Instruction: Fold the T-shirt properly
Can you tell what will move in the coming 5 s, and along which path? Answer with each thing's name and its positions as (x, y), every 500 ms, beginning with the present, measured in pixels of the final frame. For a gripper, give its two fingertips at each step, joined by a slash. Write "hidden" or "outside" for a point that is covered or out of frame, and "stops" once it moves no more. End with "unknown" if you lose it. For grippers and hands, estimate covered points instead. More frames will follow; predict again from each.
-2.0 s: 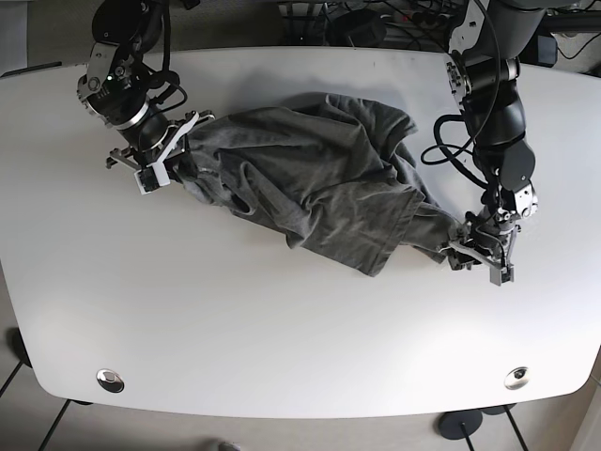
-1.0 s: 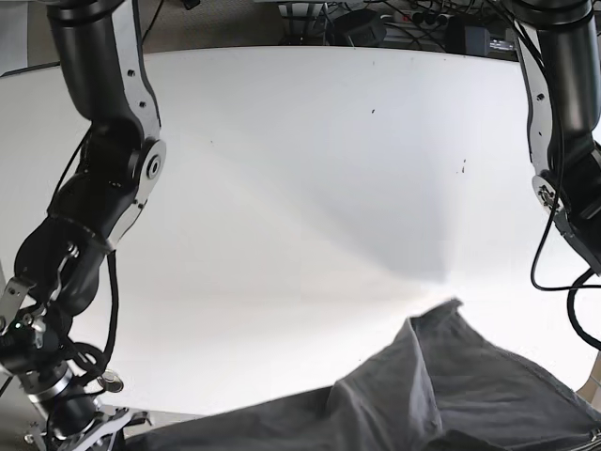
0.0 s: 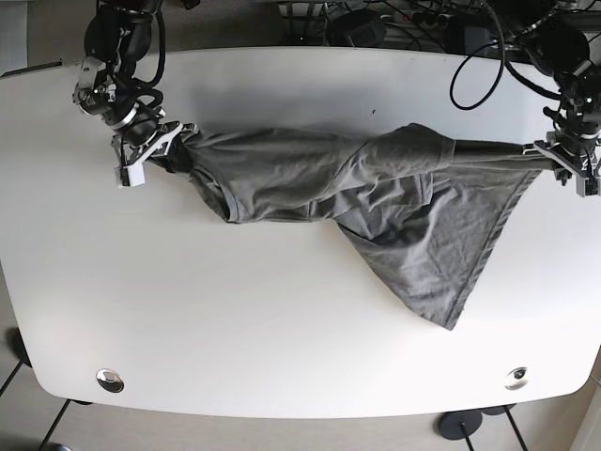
grey T-shirt: (385, 197) (388, 190) (391, 183) (393, 179) (354, 238) (334, 336) (352, 300) (364, 210) (364, 195) stops
robot's left gripper: (566, 183)/(565, 183) (561, 169)/(560, 169) (560, 170)/(558, 170) (560, 172)/(559, 172) (540, 236)/(538, 236) (583, 428)/(581, 428) outside/(599, 303) (584, 163)/(582, 163) (582, 155)/(580, 155) stops
robot's right gripper: (180, 170)/(176, 170) (204, 183)/(166, 192) (277, 177)/(251, 190) (276, 183)/(274, 184) (197, 259)/(194, 260) outside (152, 285)/(150, 285) (171, 146)/(168, 146) (216, 219)/(177, 223) (266, 243)/(232, 250) (260, 241)/(258, 241)

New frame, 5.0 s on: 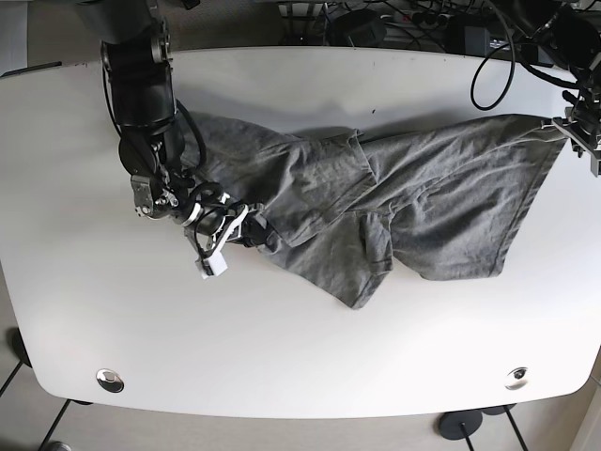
grey T-shirt: (364, 195) (376, 295) (381, 361) (360, 288) (342, 219) (339, 188) (338, 180) (338, 179) (338, 179) (338, 179) (338, 208)
robot's left gripper: (582, 156)/(580, 156) (587, 248)/(585, 248) outside (591, 287)/(590, 287) (565, 148)/(563, 148) (578, 116)/(553, 115) (563, 230)/(531, 225) (560, 242)/(529, 237) (588, 251)/(553, 256) (552, 232)/(521, 240) (504, 256)/(497, 257)
robot's right gripper: (260, 241)/(258, 241) (224, 317)/(222, 317) outside (128, 302)/(126, 302) (153, 129)/(151, 129) (160, 102)/(145, 103) (142, 245)/(107, 241) (165, 260)/(134, 254) (188, 259)/(174, 257) (184, 255)/(182, 255) (182, 255)/(180, 255)

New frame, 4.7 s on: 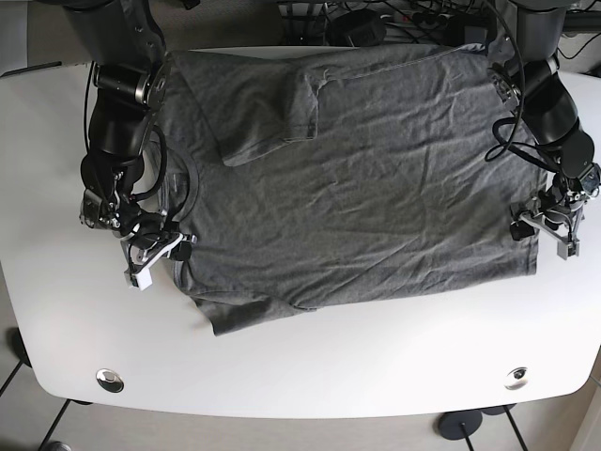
grey T-shirt: (338, 179) (338, 227) (338, 275) (336, 293) (333, 291) (339, 217) (336, 180) (334, 175) (334, 175) (330, 168) (339, 148)
robot's left gripper: (544, 234)/(515, 241) (502, 259)/(500, 259) (539, 304)/(537, 304) outside (544, 277)/(541, 277) (557, 172)/(555, 172) (590, 140)/(562, 137) (585, 155)/(555, 148) (568, 126)/(541, 123) (545, 104)/(531, 102) (577, 100)/(552, 96)
robot's right gripper: (184, 255)/(182, 255) (179, 256)/(178, 256) (149, 301)/(148, 302) outside (139, 259)/(137, 260) (149, 145)/(147, 145) (160, 101)/(113, 111) (156, 109)/(117, 128) (162, 76)/(140, 82) (154, 77)/(139, 81) (147, 83)/(123, 93)

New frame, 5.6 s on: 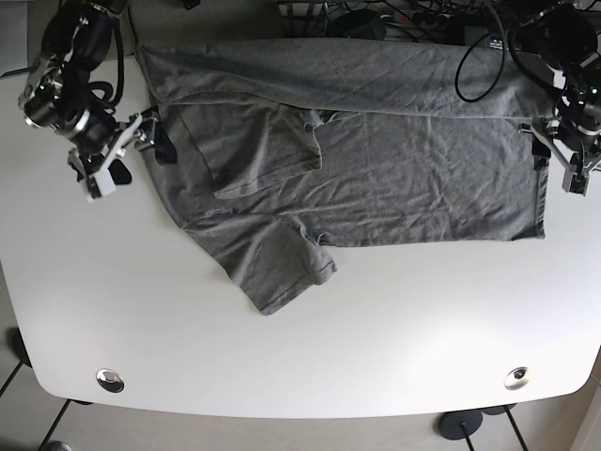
grey T-shirt: (339, 148) (339, 148) (339, 148) (339, 148) (338, 149) (336, 152) (334, 154) (331, 147) (329, 141) stops
robot's left gripper: (570, 171)/(542, 164) (557, 232)/(530, 227) (566, 236)/(540, 233) (569, 230)/(535, 234) (540, 233)/(514, 237) (539, 255)/(536, 255) (541, 219)/(539, 218) (541, 170)/(531, 169) (551, 174)/(525, 169) (535, 157)/(511, 153) (535, 157)/(511, 152)
robot's right gripper: (167, 162)/(125, 177) (212, 259)/(173, 267) (262, 236)/(230, 248) (245, 236)/(243, 237) (235, 243)/(233, 244) (217, 266)/(215, 266) (180, 220)/(178, 221) (173, 148)/(159, 153) (195, 166)/(162, 173) (212, 145)/(180, 152) (201, 153)/(200, 153)

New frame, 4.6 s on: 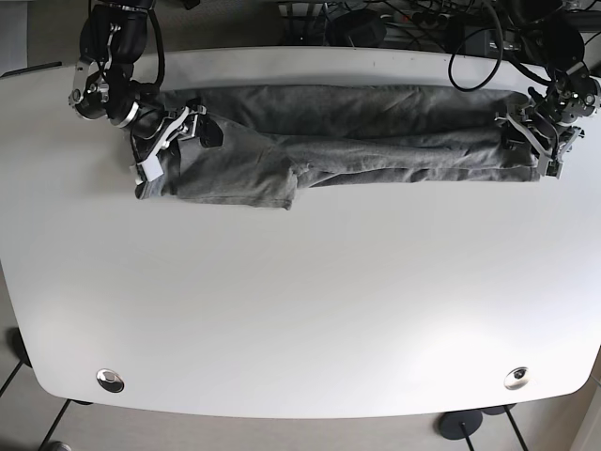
grey T-shirt: (329, 141) (327, 139) (326, 135) (323, 129) (321, 125) (321, 125) (321, 125) (321, 125) (323, 124) (324, 129) (323, 130)
robot's right gripper: (215, 147)/(187, 153) (200, 154)/(199, 154) (189, 110)/(188, 110) (177, 104)/(163, 107) (182, 154)/(147, 161) (180, 163)/(175, 164) (188, 132)/(186, 133) (195, 179)/(155, 184) (204, 166)/(180, 169) (187, 173)/(185, 174) (195, 159)/(180, 163)

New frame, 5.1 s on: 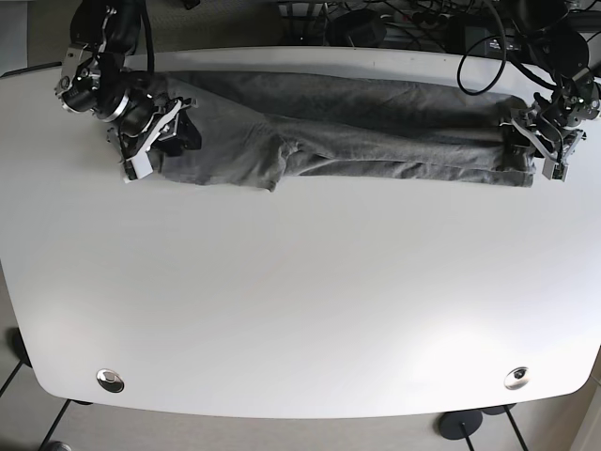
grey T-shirt: (323, 130) (323, 130) (325, 130) (325, 127) (325, 127) (325, 129) (324, 142) (323, 154) (316, 160) (287, 163) (277, 164)
robot's left gripper: (537, 159)/(513, 155) (537, 159)/(513, 155) (540, 158)/(516, 154) (540, 158)/(517, 154) (540, 158)/(517, 154) (531, 146)/(514, 143) (570, 174)/(549, 173) (546, 158)/(519, 163) (523, 161)/(519, 160) (390, 178)/(386, 175) (355, 191)/(340, 184)
robot's right gripper: (195, 149)/(180, 153) (189, 161)/(163, 161) (192, 157)/(190, 157) (186, 116)/(185, 116) (169, 121)/(131, 124) (203, 117)/(194, 119) (185, 153)/(176, 156) (187, 153)/(178, 155) (187, 152)/(178, 154) (192, 152)/(183, 153) (192, 152)/(183, 154)

